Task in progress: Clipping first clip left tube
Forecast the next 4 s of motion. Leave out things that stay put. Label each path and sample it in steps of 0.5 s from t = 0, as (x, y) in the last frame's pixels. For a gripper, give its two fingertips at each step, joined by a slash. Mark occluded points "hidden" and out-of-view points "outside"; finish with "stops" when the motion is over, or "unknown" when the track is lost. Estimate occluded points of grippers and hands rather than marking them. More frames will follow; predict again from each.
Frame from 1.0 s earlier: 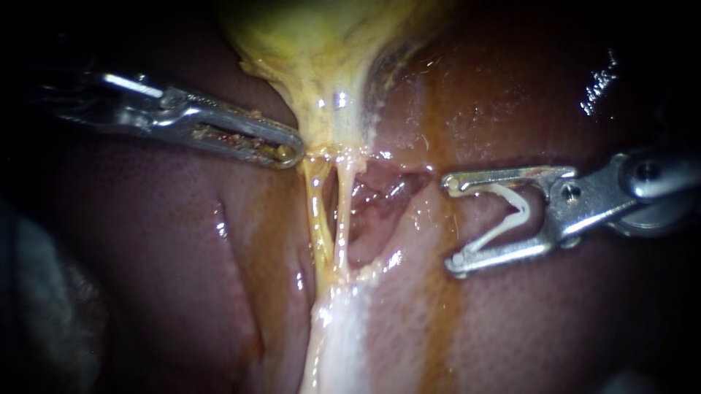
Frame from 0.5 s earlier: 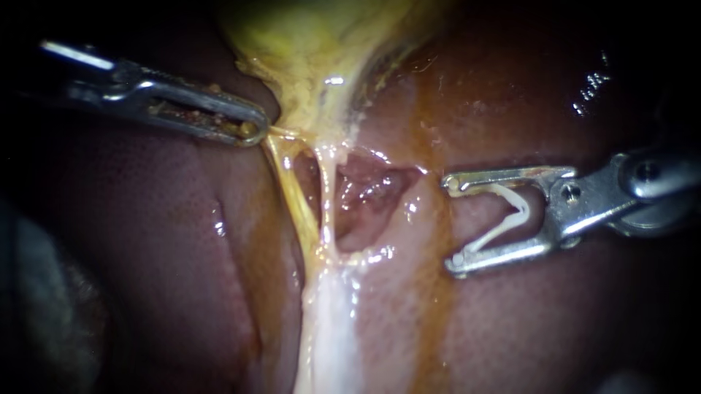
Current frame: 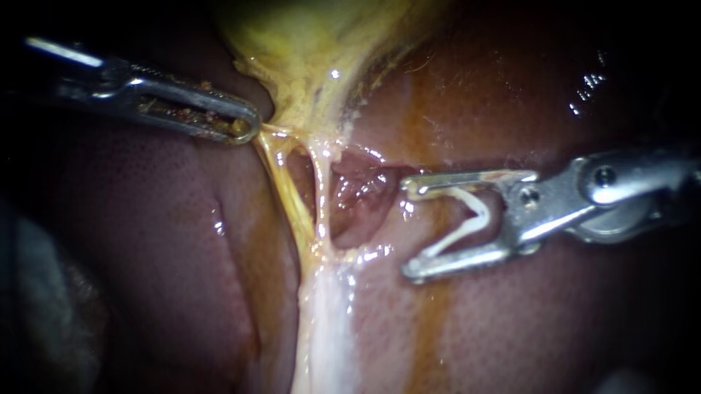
white surgical clip: (450, 222) (365, 230) (350, 228) (337, 237) (315, 249) (283, 259) (265, 267) (262, 264) (265, 260)
yellow duct tube: (288, 199) (288, 199) (288, 199) (288, 200) (287, 201) (277, 203) (266, 206) stops
right gripper: (403, 187)/(403, 271) (325, 197)/(319, 275) (314, 196)/(307, 270) (304, 207)/(298, 279) (281, 221)/(277, 291) (244, 232)/(242, 301) (224, 244)/(222, 305) (221, 252)/(217, 287) (223, 258)/(221, 274)

